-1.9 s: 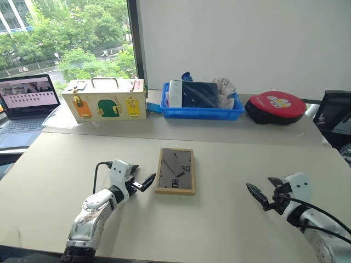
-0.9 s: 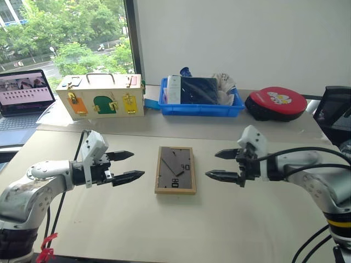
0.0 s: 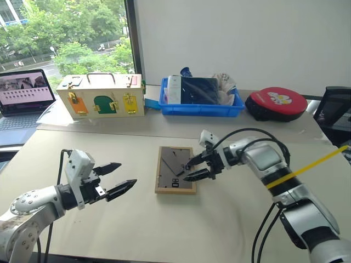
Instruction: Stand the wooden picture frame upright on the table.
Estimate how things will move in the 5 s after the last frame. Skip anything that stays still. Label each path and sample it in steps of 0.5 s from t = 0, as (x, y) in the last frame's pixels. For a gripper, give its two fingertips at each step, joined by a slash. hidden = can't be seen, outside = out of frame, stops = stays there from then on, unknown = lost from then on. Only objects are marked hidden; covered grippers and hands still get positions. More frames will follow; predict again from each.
wooden picture frame: (175, 170) (175, 170) (175, 170) (175, 170) (176, 172) (178, 175) (182, 185) (182, 188) stops
left gripper: (121, 164)/(137, 180) (122, 164)/(138, 180) (132, 167)/(141, 177) (141, 169)/(145, 173) (148, 171)/(149, 172) (156, 171)/(157, 173) (161, 182)/(161, 183) (161, 185)/(161, 186) (151, 181)/(152, 183) (146, 181)/(147, 181) (161, 191)/(166, 191)
right gripper: (186, 164)/(183, 179) (173, 156)/(167, 172) (188, 160)/(184, 170) (202, 164)/(201, 168) (206, 168)/(206, 169) (201, 172)/(201, 174) (202, 182)/(202, 183) (202, 184)/(202, 186) (212, 180)/(211, 181) (216, 181)/(216, 183) (218, 185)/(217, 187)

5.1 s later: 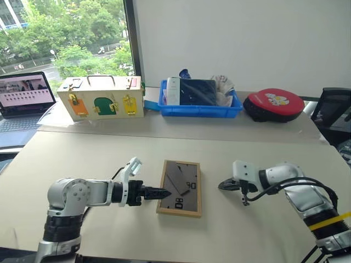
wooden picture frame: (180, 188) (190, 185) (187, 188) (186, 173) (186, 157) (194, 161) (196, 165) (194, 166) (194, 163) (197, 167) (202, 156)
left gripper: (166, 194)/(172, 193) (179, 190)/(185, 189) (188, 195)/(193, 193) (180, 181)/(185, 179) (172, 167)/(177, 165) (180, 171)/(184, 169) (182, 174)/(186, 173) (181, 175)/(185, 174) (181, 172)/(185, 171) (184, 174)/(189, 172) (185, 162)/(191, 159)
right gripper: (218, 186)/(218, 187) (209, 181)/(209, 182) (205, 181)/(205, 183) (214, 160)/(214, 162) (224, 139)/(223, 141) (202, 142)/(198, 155) (188, 155)/(186, 172) (200, 144)/(195, 159) (196, 154)/(186, 175) (218, 159)/(214, 177) (242, 135)/(235, 156)

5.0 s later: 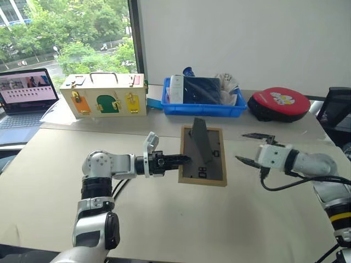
wooden picture frame: (202, 156) (206, 145) (208, 144) (209, 138) (220, 112) (209, 118) (206, 133) (203, 148) (202, 148) (199, 150) (196, 153)
left gripper: (185, 162)/(191, 159) (188, 153)/(194, 150) (189, 153)/(196, 150) (179, 154)/(188, 152) (156, 132)/(162, 139) (158, 138)/(165, 146) (159, 142)/(167, 150) (160, 146)/(169, 153) (158, 148)/(167, 156) (156, 150)/(165, 157) (154, 152)/(164, 158)
right gripper: (242, 135)/(235, 156) (221, 122)/(226, 148) (220, 125)/(227, 143) (220, 122)/(226, 137) (227, 108)/(226, 120) (211, 131)/(207, 142) (211, 142)/(208, 153) (212, 154)/(210, 164) (210, 154)/(208, 164) (208, 157)/(205, 166) (205, 160)/(203, 169)

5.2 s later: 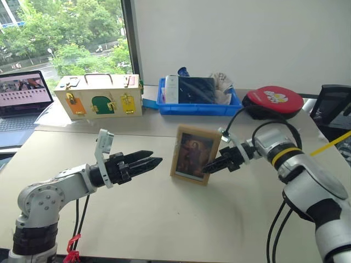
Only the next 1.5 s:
left gripper: (154, 152)/(163, 159) (146, 154)/(157, 162) (137, 155)/(149, 165) (128, 157)/(142, 168)
right gripper: (205, 162)/(202, 170) (218, 163)/(212, 173) (235, 159)/(226, 170) (253, 155)/(240, 167)

